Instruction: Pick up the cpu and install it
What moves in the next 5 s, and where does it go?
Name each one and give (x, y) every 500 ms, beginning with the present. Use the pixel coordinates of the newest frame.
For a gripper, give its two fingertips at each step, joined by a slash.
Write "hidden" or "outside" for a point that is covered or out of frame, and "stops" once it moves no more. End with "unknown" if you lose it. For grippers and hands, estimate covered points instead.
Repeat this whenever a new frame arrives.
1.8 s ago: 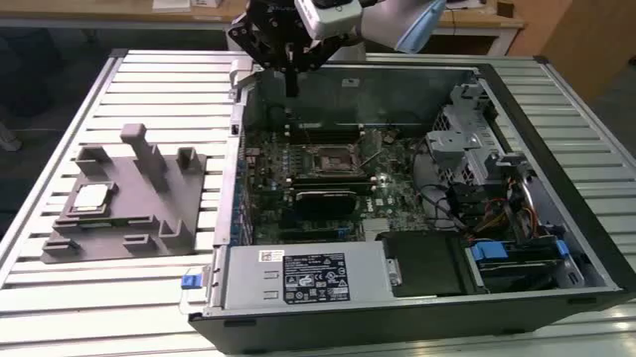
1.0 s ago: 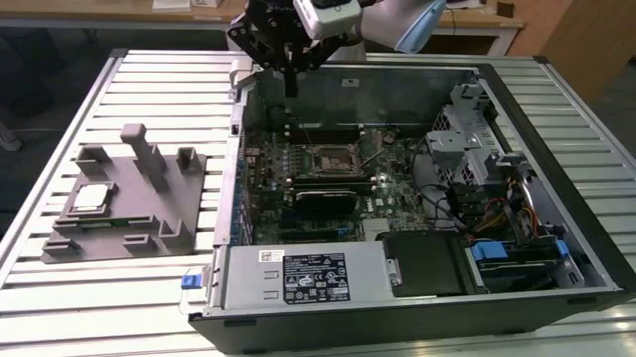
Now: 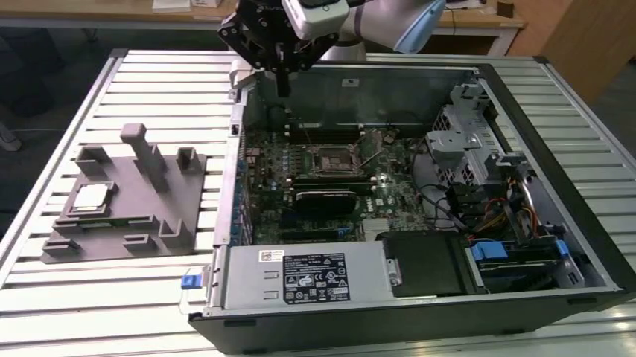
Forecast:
gripper: (285, 102)/(284, 102) (280, 102)/(279, 102) (276, 102)/(275, 102) (272, 102)/(272, 102) (268, 102)/(268, 102) (264, 103)/(263, 103) (258, 103)/(257, 103) (249, 103)/(249, 103) (244, 103)/(243, 103) (239, 103)/(238, 103) (233, 104)/(233, 104)

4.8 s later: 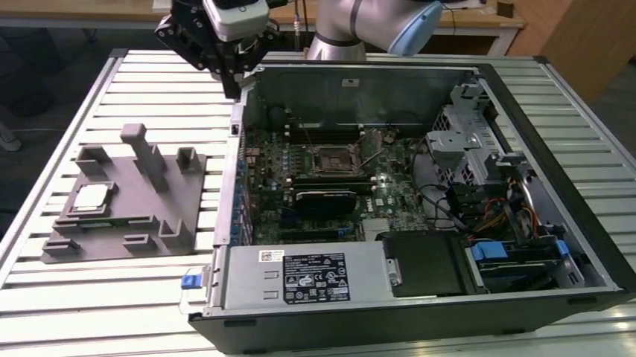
gripper: (236, 104)/(235, 104) (230, 104)/(230, 104) (225, 104)/(225, 104) (220, 104)/(219, 104) (214, 105)/(214, 105) (209, 105)/(208, 105) (204, 105)/(204, 105) (200, 106)/(199, 106) (196, 106)/(195, 106) (192, 106)/(191, 106) (187, 107)/(187, 107)

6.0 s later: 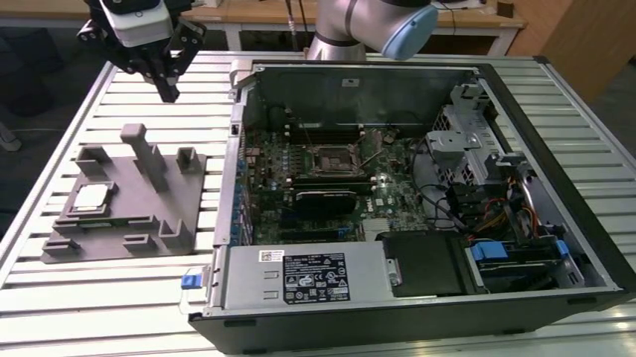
gripper: (175, 108)/(175, 108) (168, 108)/(168, 108) (160, 108)/(160, 108) (153, 109)/(153, 109) (147, 109)/(146, 109) (140, 109)/(140, 109) (134, 110)/(133, 110) (126, 110)/(126, 110) (120, 111)/(120, 111) (112, 111)/(112, 111) (104, 111)/(103, 111)

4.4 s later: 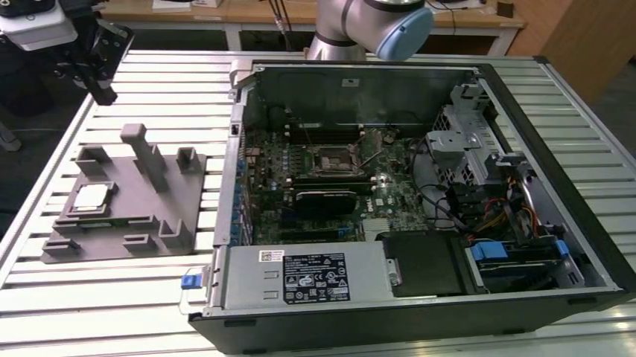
gripper: (114, 111)/(113, 111) (106, 111)/(105, 111) (99, 112)/(98, 112) (92, 112)/(92, 112) (86, 112)/(86, 112) (80, 113)/(79, 113) (74, 113)/(73, 113) (68, 114)/(67, 114) (61, 114)/(61, 114) (56, 115)/(55, 115) (50, 115)/(50, 115)

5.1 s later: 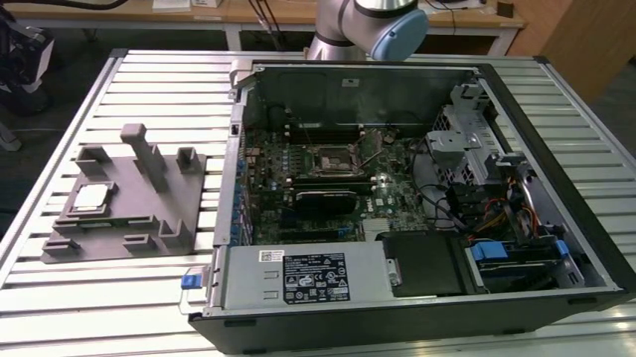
gripper: (49, 115)/(49, 115) (44, 115)/(43, 115) (41, 117)/(41, 117) (42, 118)/(42, 118) (44, 121)/(44, 121) (46, 123)/(45, 123) (53, 125)/(40, 125) (61, 126)/(34, 125) (65, 127)/(32, 126) stops

